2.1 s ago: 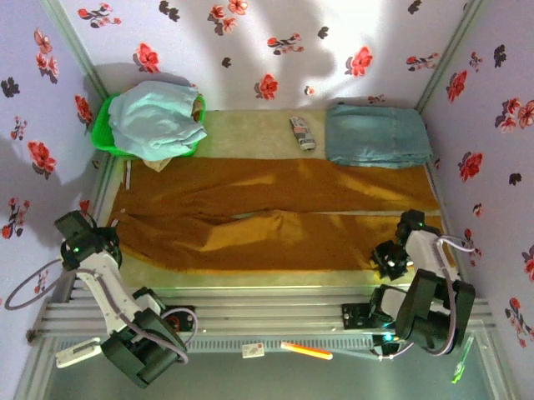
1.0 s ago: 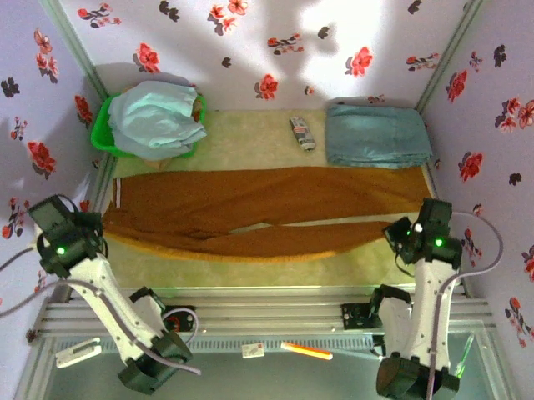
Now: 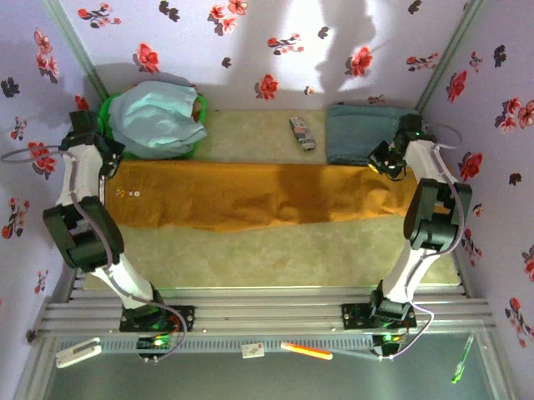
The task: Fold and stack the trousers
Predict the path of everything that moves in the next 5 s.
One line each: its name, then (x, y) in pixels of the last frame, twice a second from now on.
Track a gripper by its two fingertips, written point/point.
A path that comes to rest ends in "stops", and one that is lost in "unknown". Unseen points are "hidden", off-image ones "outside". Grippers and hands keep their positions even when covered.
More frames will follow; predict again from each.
brown trousers: (256, 194) (262, 195) (266, 195) (269, 195) (267, 193) (265, 192) (258, 210) (251, 223) (249, 227) stops
robot's left gripper: (116, 162)/(116, 162) (122, 164)/(129, 154) (107, 199)/(124, 172) (121, 242)/(131, 216) (127, 217)/(128, 217) (121, 203)/(121, 203) (108, 232)/(108, 232) (100, 260)/(104, 233) (117, 201)/(129, 177) (172, 199)/(191, 190) (203, 196)/(223, 196)
robot's right gripper: (373, 166)/(373, 167) (368, 169)/(370, 171) (345, 171)/(356, 180) (334, 204)/(347, 223) (344, 213)/(347, 218) (350, 200)/(350, 200) (347, 224)/(347, 225) (347, 216)/(358, 228) (343, 182)/(355, 192) (324, 186)/(338, 191) (329, 190)/(331, 190)

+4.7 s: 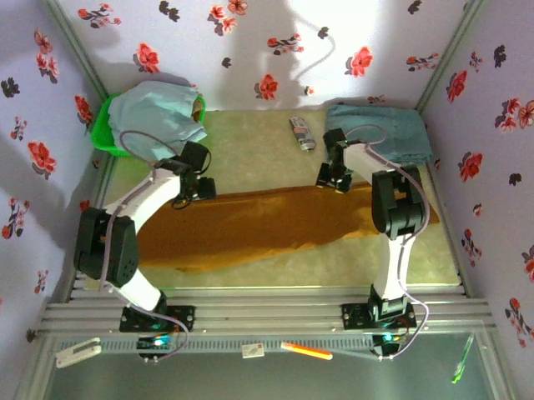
brown trousers: (249, 227) (249, 227) (249, 227) (249, 227) (249, 227) (248, 226) (247, 224) (244, 221) (240, 218) (235, 217) (233, 216)
robot's left gripper: (187, 197)/(208, 193) (214, 197)/(228, 198) (221, 198)/(221, 198) (218, 197)/(232, 199) (223, 202)/(235, 204) (226, 202)/(226, 202) (220, 189)/(220, 189) (210, 193)/(221, 194) (195, 202)/(222, 196) (176, 223)/(200, 210) (174, 216)/(198, 203)
robot's right gripper: (322, 186)/(336, 190) (330, 190)/(331, 190) (332, 185)/(332, 185) (323, 186)/(323, 186) (329, 187)/(329, 187) (329, 189)/(330, 189) (335, 177)/(336, 177) (346, 178)/(359, 184) (377, 192)/(388, 201) (383, 195)/(393, 205) (397, 195)/(406, 206)

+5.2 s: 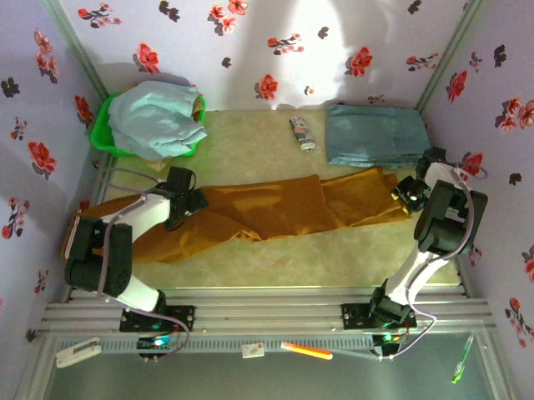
brown trousers: (232, 216) (232, 216) (234, 217) (232, 217) (230, 217) (227, 217) (226, 217) (227, 218) (230, 219) (227, 218) (214, 215)
robot's left gripper: (175, 215)/(199, 202) (176, 216)/(200, 203) (181, 215)/(204, 201) (187, 209)/(211, 196) (190, 220)/(213, 207) (179, 215)/(201, 199) (176, 216)/(197, 199) (178, 222)/(198, 205) (179, 220)/(200, 203) (189, 219)/(211, 204) (176, 216)/(198, 199)
robot's right gripper: (396, 199)/(403, 208) (401, 202)/(401, 202) (414, 210)/(419, 217) (388, 178)/(398, 188) (328, 189)/(338, 196) (351, 179)/(364, 189) (394, 196)/(413, 210) (400, 207)/(403, 210) (417, 199)/(418, 200) (378, 157)/(379, 158) (274, 155)/(275, 156)

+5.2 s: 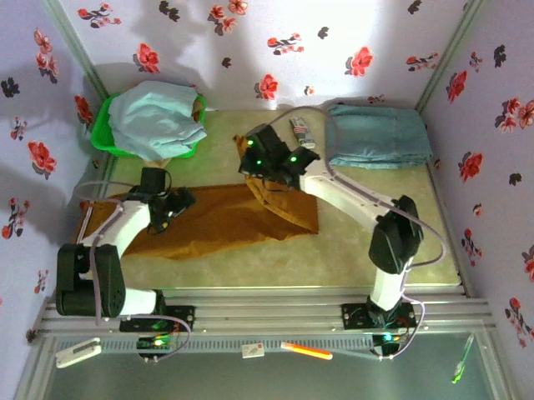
brown trousers: (209, 214) (202, 217) (199, 218) (199, 218) (199, 218) (199, 217) (199, 217) (255, 209) (299, 196) (277, 197) (254, 202)
robot's left gripper: (168, 220)/(189, 201) (163, 229)/(184, 210) (163, 229)/(184, 210) (162, 221)/(182, 201) (205, 208)/(208, 206) (212, 216)/(212, 216) (211, 215)/(213, 215) (188, 204)/(209, 193) (175, 223)/(193, 210) (190, 222)/(194, 219) (197, 220)/(201, 217)
robot's right gripper: (247, 164)/(248, 164) (222, 190)/(223, 190) (213, 212)/(214, 212) (202, 204)/(218, 208) (297, 182)/(313, 188) (298, 208)/(312, 214) (302, 208)/(302, 209) (356, 193)/(357, 193) (389, 166)/(389, 167) (319, 153)/(320, 153) (233, 174)/(234, 174)

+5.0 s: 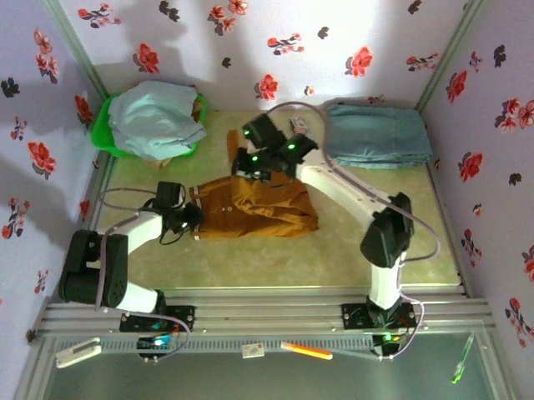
brown trousers: (254, 202) (251, 204) (249, 204) (249, 205) (248, 208) (254, 207) (261, 205) (263, 202) (268, 202) (272, 200) (274, 198)
robot's left gripper: (197, 220)/(201, 217) (194, 220)/(205, 212) (162, 234)/(176, 216) (175, 202)/(186, 191) (204, 222)/(211, 218) (206, 214)/(212, 210) (226, 177)/(235, 173) (212, 181)/(230, 176) (229, 217)/(230, 217) (220, 193)/(234, 189) (234, 222)/(247, 221)
robot's right gripper: (234, 173)/(235, 173) (210, 199)/(211, 199) (192, 199)/(203, 203) (232, 176)/(239, 180) (287, 216)/(287, 216) (291, 227)/(291, 227) (267, 242)/(267, 242) (274, 187)/(278, 188) (303, 210)/(303, 210) (293, 228)/(294, 228) (295, 217)/(296, 217)

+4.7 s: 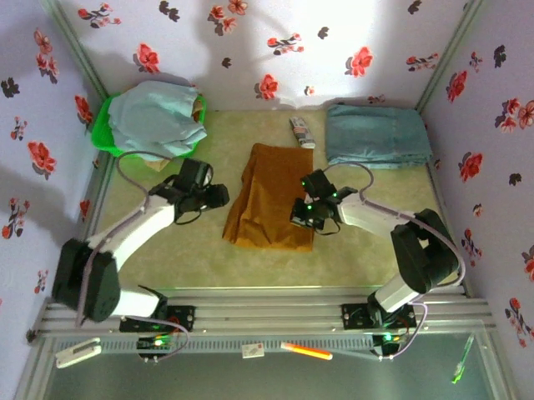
brown trousers: (274, 198) (274, 198) (275, 198) (276, 198) (275, 204) (273, 211) (272, 217) stops
folded blue jeans: (377, 137) (377, 137) (377, 137) (377, 137) (377, 137) (377, 137) (377, 137) (377, 137) (377, 137) (378, 142) (378, 150)
robot's left gripper: (212, 200)/(225, 196) (232, 235)/(246, 233) (238, 238)/(238, 238) (222, 228)/(238, 227) (272, 162)/(272, 162) (238, 192)/(238, 192) (224, 212)/(242, 208) (198, 228)/(219, 219) (213, 230)/(224, 225) stops
robot's right gripper: (293, 221)/(294, 221) (297, 217)/(298, 218) (303, 218)/(303, 218) (308, 208)/(310, 208) (300, 240)/(300, 240) (318, 219)/(318, 219) (319, 183)/(332, 187) (327, 203)/(346, 210) (336, 160)/(352, 171) (350, 163)/(351, 163) (357, 180)/(357, 180)

